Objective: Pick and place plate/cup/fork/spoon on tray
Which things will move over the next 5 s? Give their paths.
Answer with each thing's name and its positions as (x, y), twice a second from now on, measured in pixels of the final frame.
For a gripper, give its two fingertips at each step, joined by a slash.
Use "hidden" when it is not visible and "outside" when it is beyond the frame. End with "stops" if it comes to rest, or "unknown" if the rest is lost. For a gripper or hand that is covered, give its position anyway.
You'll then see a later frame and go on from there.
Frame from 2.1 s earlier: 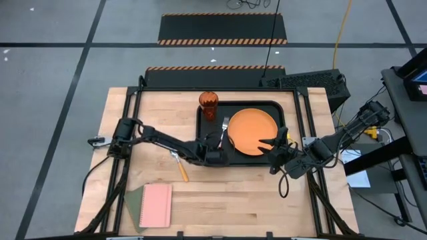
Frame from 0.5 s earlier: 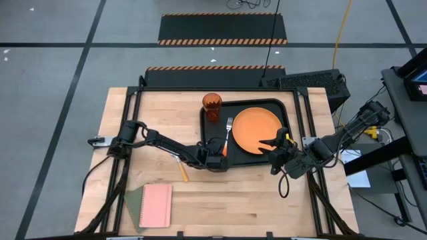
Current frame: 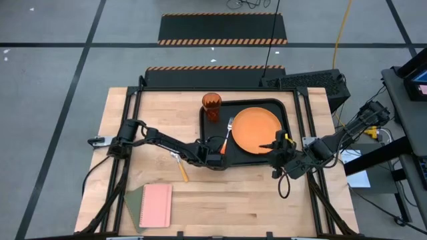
fork with orange handle: (227, 136) (224, 131) (222, 130) (222, 130) (222, 130) (222, 130) (222, 130) (222, 130) (221, 129) (219, 127) (217, 127)
robot's left gripper: (214, 149)/(219, 152) (209, 142)/(213, 146) (209, 136)/(213, 140) (219, 135)/(224, 138) (218, 131)/(225, 135) (217, 128)/(225, 133) (218, 129)/(224, 133) (221, 131)/(222, 131) (221, 130)/(221, 131) (219, 127)/(220, 127) (218, 129)/(218, 129)
robot's right gripper: (258, 152)/(259, 146) (264, 158)/(265, 152) (274, 164)/(274, 159) (280, 163)/(281, 157) (279, 162)/(280, 157) (278, 162)/(279, 156) (278, 162)/(279, 156) (278, 162)/(279, 156) (278, 162)/(278, 156) (276, 163)/(276, 157) (271, 163)/(271, 157)

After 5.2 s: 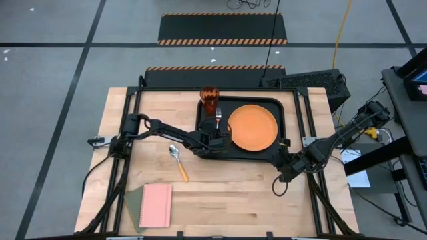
robot's left gripper: (217, 128)/(218, 128) (217, 130)/(219, 130) (218, 130)/(222, 130) (214, 124)/(218, 126) (213, 124)/(217, 125) (212, 125)/(216, 126) (214, 124)/(218, 126) (216, 127)/(220, 129) (213, 134)/(217, 136) (214, 140)/(218, 143) (217, 144)/(221, 147)

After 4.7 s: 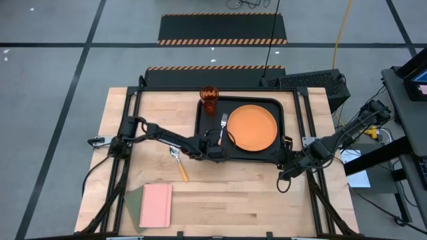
robot's left gripper: (215, 143)/(219, 145) (218, 141)/(222, 143) (220, 132)/(224, 135) (220, 131)/(224, 133) (219, 130)/(223, 132) (219, 130)/(221, 130) (221, 131)/(221, 132) (219, 132)/(219, 132) (220, 130)/(221, 130) stops

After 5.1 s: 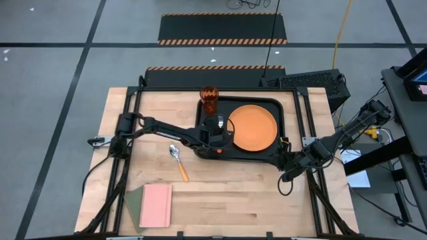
spoon with light orange handle: (179, 163) (179, 163) (179, 163) (179, 163) (179, 163) (179, 162) (179, 160) (180, 159) (183, 155) (193, 145) (206, 132)
robot's left gripper: (220, 126)/(223, 127) (201, 136)/(205, 137) (182, 152)/(186, 153) (172, 161)/(181, 162) (173, 160)/(184, 161) (177, 160)/(184, 160) (179, 157)/(181, 157) (179, 156)/(181, 156) (184, 153)/(186, 153) (196, 144)/(198, 144) (212, 131)/(214, 132)
robot's right gripper: (269, 163)/(269, 157) (266, 161)/(266, 155) (260, 159)/(261, 153) (257, 164)/(257, 158) (254, 167)/(255, 161) (255, 168)/(255, 162) (255, 168)/(255, 162) (255, 168)/(255, 162) (255, 168)/(255, 161) (255, 167)/(255, 161) (258, 165)/(258, 159)

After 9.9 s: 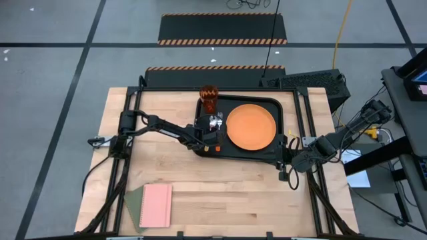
robot's right gripper: (263, 161)/(263, 155) (263, 161)/(263, 155) (263, 161)/(263, 155) (263, 161)/(263, 155) (262, 162)/(262, 155) (262, 162)/(262, 156) (262, 162)/(262, 156) (264, 168)/(263, 161) (267, 173)/(266, 167) (270, 177)/(268, 171) (271, 177)/(268, 171)

